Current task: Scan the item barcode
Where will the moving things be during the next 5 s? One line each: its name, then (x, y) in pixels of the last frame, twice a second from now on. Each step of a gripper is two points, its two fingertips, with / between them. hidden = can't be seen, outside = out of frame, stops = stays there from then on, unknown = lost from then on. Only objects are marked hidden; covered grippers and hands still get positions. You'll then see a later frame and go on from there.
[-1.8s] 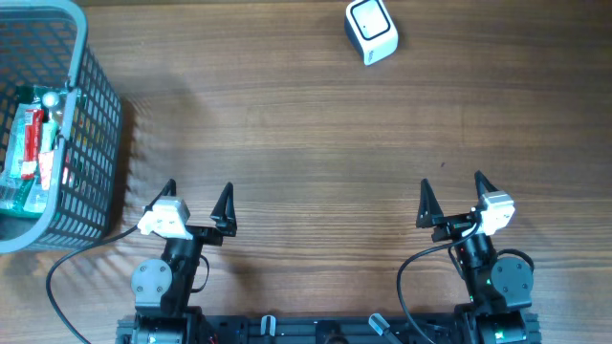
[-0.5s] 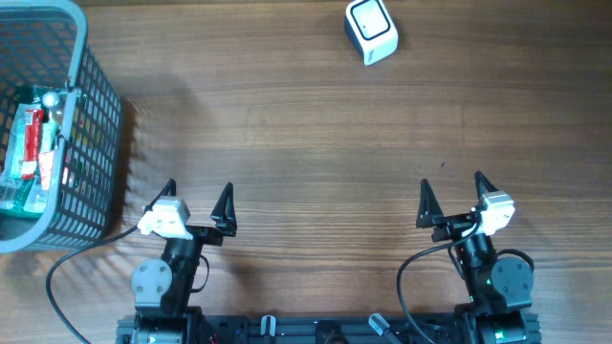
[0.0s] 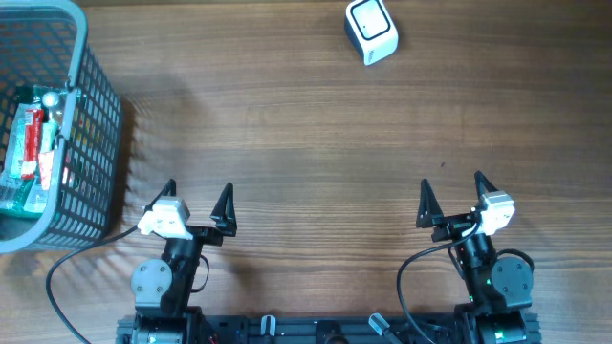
small yellow bottle with silver cap: (57, 109) (57, 109) (57, 109) (57, 109) (57, 109) (57, 109) hidden (57, 109) hidden hidden (3, 35)
robot's left gripper: (176, 182)/(222, 184) (176, 182)/(222, 184) (176, 182)/(222, 184) (176, 182)/(222, 184) (175, 181)/(222, 183) (134, 171)/(193, 164) (59, 53)/(121, 34) outside/(40, 67) (43, 107)/(80, 95) (66, 107)/(76, 104) outside

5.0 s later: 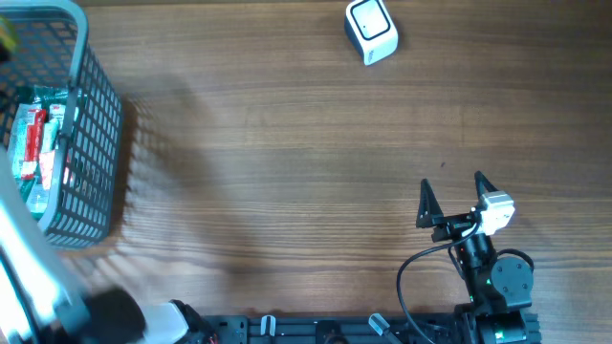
small yellow bottle with silver cap: (3, 35) (130, 49) (319, 120) hidden hidden hidden hidden (397, 166) stops
robot's left gripper: outside (88, 35)/(101, 29) (315, 95)/(327, 95) (386, 132)/(397, 134) (388, 137)/(398, 139) (391, 144)/(402, 145) (381, 146)/(423, 152) (227, 20)/(294, 17) outside/(13, 53) (24, 152)/(66, 118) (47, 192)/(84, 158)

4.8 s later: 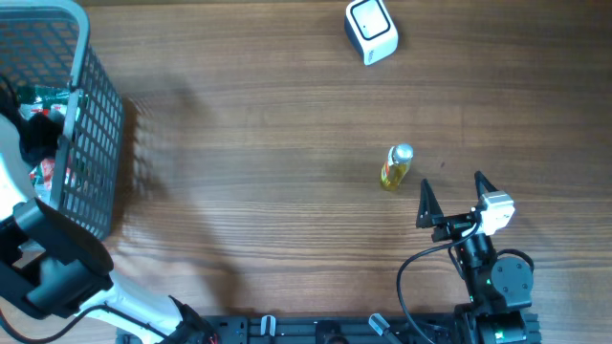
green cup with pink-and-white pack top: (52, 170) hidden hidden hidden (148, 76) (301, 143) (343, 170) (347, 175) (344, 173) stops
robot's left gripper: (37, 177)/(76, 143) (57, 187)/(83, 163) (62, 177)/(77, 163) outside (153, 84)/(176, 72) (299, 138)/(321, 135) (335, 161)/(355, 157) (334, 168)/(354, 164) (325, 172)/(362, 165) (287, 102)/(328, 91) outside

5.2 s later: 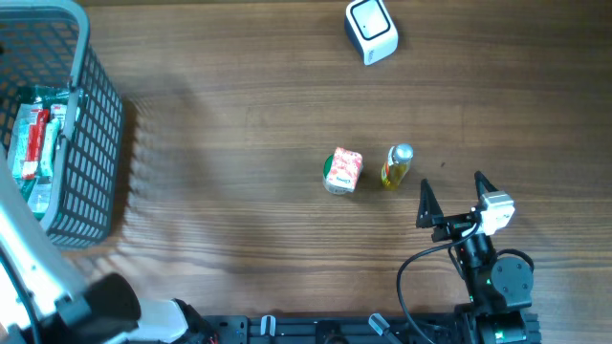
flat green packet with red stripe: (34, 153) (34, 153) (34, 153) (34, 153) (30, 145) (27, 111) (103, 94) (252, 131) (272, 151) stops
robot's left gripper: outside outside/(43, 119) (13, 154)/(61, 144) (28, 154)/(74, 150) (47, 151)/(54, 151) outside (113, 51)/(117, 50) (264, 128)/(268, 127) (278, 148)/(282, 148) stops

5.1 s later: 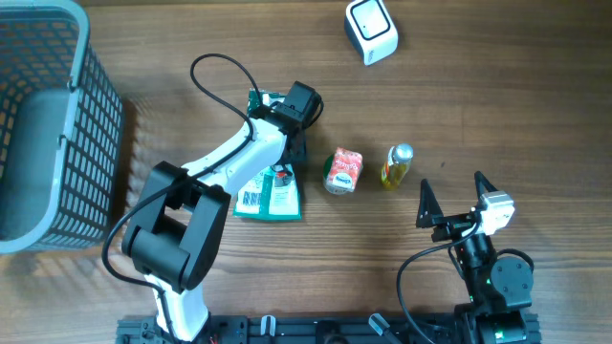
robot's left gripper: (277, 152)/(283, 151) (275, 154)/(283, 153) (258, 155)/(297, 154) (204, 99)/(253, 89) (157, 109)/(201, 91) stops
robot's right gripper: (424, 181)/(473, 173) (424, 181)/(473, 173) (424, 181)/(473, 173) (424, 181)/(473, 173) (424, 181)/(473, 173) (425, 180)/(474, 173) (454, 180)/(511, 172) (418, 117)/(435, 119) (337, 160)/(358, 163) (321, 159)/(350, 159) (321, 163)/(345, 162)

